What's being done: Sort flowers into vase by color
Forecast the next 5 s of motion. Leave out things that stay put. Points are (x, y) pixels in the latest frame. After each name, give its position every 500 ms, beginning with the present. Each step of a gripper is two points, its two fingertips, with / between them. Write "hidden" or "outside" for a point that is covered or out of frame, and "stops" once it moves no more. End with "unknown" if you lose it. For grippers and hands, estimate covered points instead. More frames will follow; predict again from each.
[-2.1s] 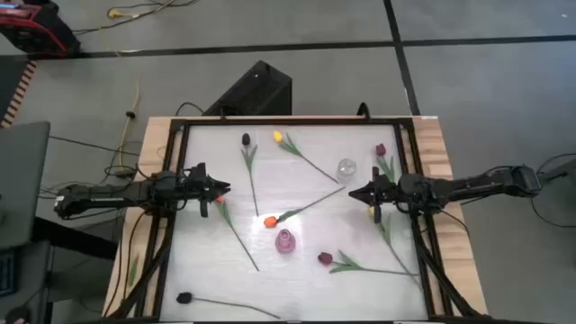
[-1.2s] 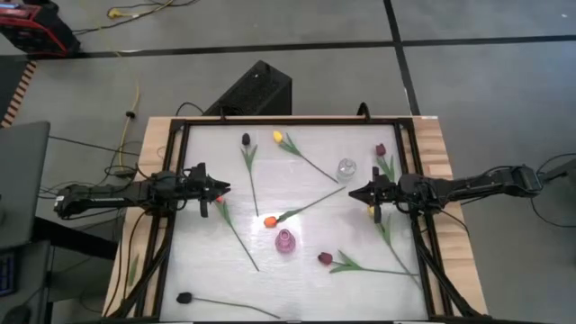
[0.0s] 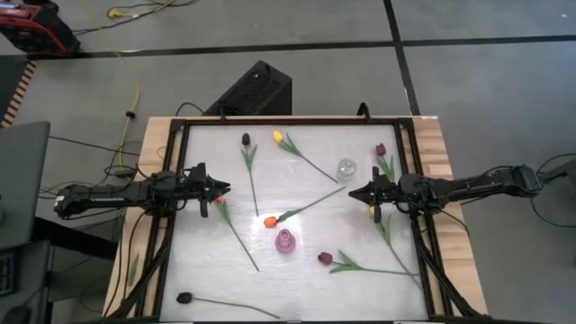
dark red tulip: (358, 266) (358, 266) (358, 266) (358, 266) (358, 266) (357, 265) (353, 262) (350, 258) (334, 246) (323, 234) (332, 214)
robot's left gripper: (231, 186)/(231, 189) (230, 184)/(231, 187) (231, 190)/(231, 193) (235, 198)/(235, 201) (237, 203)/(236, 207) stops
robot's right gripper: (349, 195)/(349, 194) (349, 195)/(349, 194) (348, 188)/(348, 186) (351, 215)/(352, 214) (356, 261)/(356, 259) (370, 272)/(370, 269) (370, 277)/(371, 270) (359, 270)/(359, 270) (337, 247)/(337, 247) (317, 248)/(317, 248) (331, 224)/(331, 223)

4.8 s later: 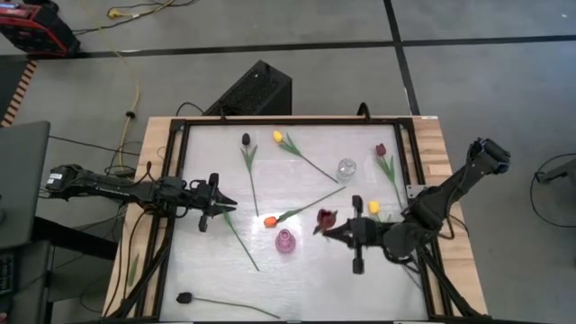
dark red tulip: (325, 224) (343, 199) (315, 198) (295, 200) (288, 206) (284, 214) (288, 211) stops
robot's left gripper: (237, 205)/(236, 209) (237, 205)/(236, 209) (237, 203)/(237, 207) (237, 204)/(237, 207) (237, 204)/(237, 208) (237, 204)/(237, 208) (237, 203)/(237, 207) (238, 191)/(238, 193) (248, 183)/(249, 184) (252, 179)/(255, 180) (260, 178)/(266, 179)
robot's right gripper: (325, 234)/(325, 234) (330, 219)/(330, 219) (310, 223)/(310, 223) (286, 214)/(286, 214) (285, 216)/(285, 215) (283, 226)/(284, 223) (307, 249)/(309, 239) (328, 253)/(330, 243) (329, 250)/(330, 239) (342, 243)/(341, 233) (355, 225)/(354, 215)

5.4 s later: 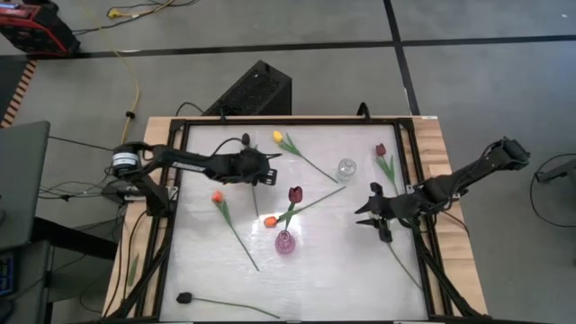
black tulip with leaves: (250, 168) (250, 168) (252, 168) (251, 167) (274, 148) (291, 150) (302, 145) (307, 144) (311, 145) (313, 147) (316, 148)
robot's left gripper: (259, 171)/(266, 173) (249, 171)/(256, 173) (249, 175)/(254, 177) (251, 171)/(251, 171) (271, 156)/(271, 156) (295, 172)/(295, 172) (296, 148)/(296, 148) (305, 153)/(305, 153) stops
robot's right gripper: (357, 223)/(355, 214) (355, 220)/(354, 211) (355, 220)/(354, 211) (355, 220)/(355, 211) (351, 228)/(349, 219) (339, 212)/(337, 201) (325, 170)/(325, 159) (311, 161)/(311, 150) (310, 159)/(309, 148) (302, 157)/(301, 146) (301, 151)/(301, 150)

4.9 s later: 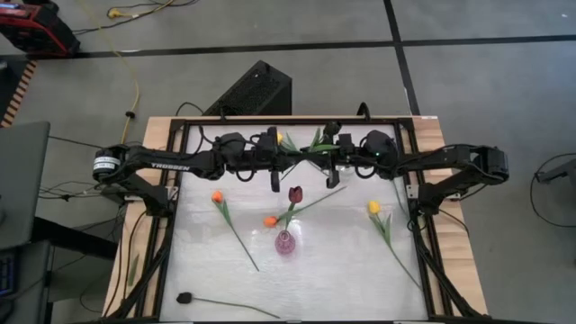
black tulip with leaves: (314, 148) (330, 163) (345, 204) (325, 246) (304, 256) (291, 240) (287, 230) (288, 232) (290, 233) (287, 230) (291, 227)
robot's left gripper: (305, 156)/(305, 156) (293, 161)/(293, 165) (271, 164)/(273, 168) (267, 170)/(269, 173) (269, 177)/(270, 181) stops
robot's right gripper: (300, 153)/(300, 149) (317, 157)/(317, 156) (331, 213)/(331, 212) (308, 253)/(308, 252) (285, 261)/(284, 259) (277, 235)/(277, 234) (277, 231)/(277, 230) (281, 238)/(281, 236) (280, 235)/(280, 233) (278, 234)/(278, 233) (287, 238)/(285, 226)

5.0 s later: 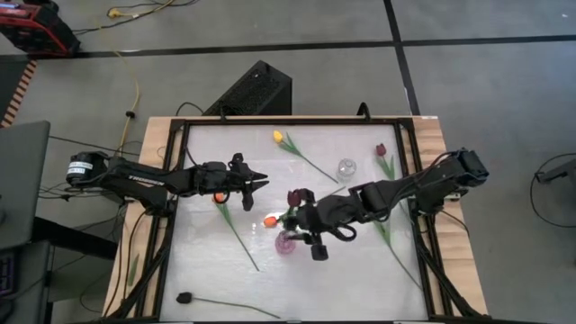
black tulip with leaves: (291, 227) (299, 240) stops
dark red tulip: (389, 174) (389, 174) (389, 174) (389, 174) (389, 174) (388, 174) (383, 160) (376, 137) (365, 181) (353, 225) (341, 272)
robot's left gripper: (268, 177)/(269, 181) (267, 180)/(268, 184) (265, 180)/(266, 184) (264, 180)/(265, 183) (262, 186)/(263, 190) (261, 191)/(263, 195) (260, 191)/(261, 194) (260, 189)/(262, 193) (261, 183)/(263, 187) stops
robot's right gripper: (287, 238)/(285, 226) (331, 237)/(329, 220) (366, 232)/(367, 216) (372, 196)/(381, 184) (380, 175)/(390, 166) (383, 180)/(394, 173) (389, 176)/(389, 176) (374, 136)/(374, 136) (372, 157)/(372, 157) (352, 228)/(351, 228) (327, 278)/(326, 278)

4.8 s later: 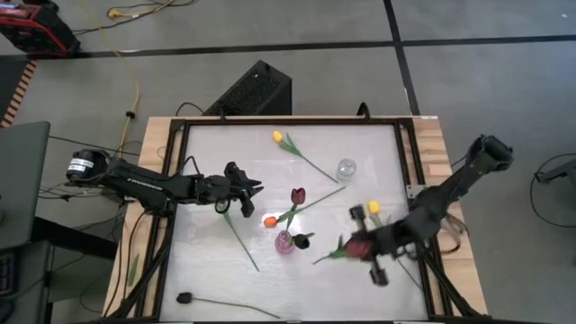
dark red tulip: (347, 251) (344, 275) (336, 241) (307, 208) (302, 212) (296, 217) (293, 221) (294, 226) stops
robot's left gripper: (262, 183)/(264, 187) (262, 183)/(264, 187) (263, 185)/(264, 189) (262, 185)/(263, 189) (262, 186)/(263, 189) (261, 186)/(263, 190) (261, 186)/(263, 190) (262, 192)/(264, 196) (243, 246)/(242, 249) (237, 296)/(235, 301) (230, 305)/(229, 311)
robot's right gripper: (334, 259)/(334, 258) (314, 274)/(314, 273) (332, 220)/(332, 220) (299, 213)/(299, 212) (289, 218)/(289, 218) (289, 219)/(289, 218) (291, 225)/(291, 215) (319, 215)/(318, 197) (339, 227)/(338, 209) (350, 250)/(348, 232) (351, 252)/(351, 233)

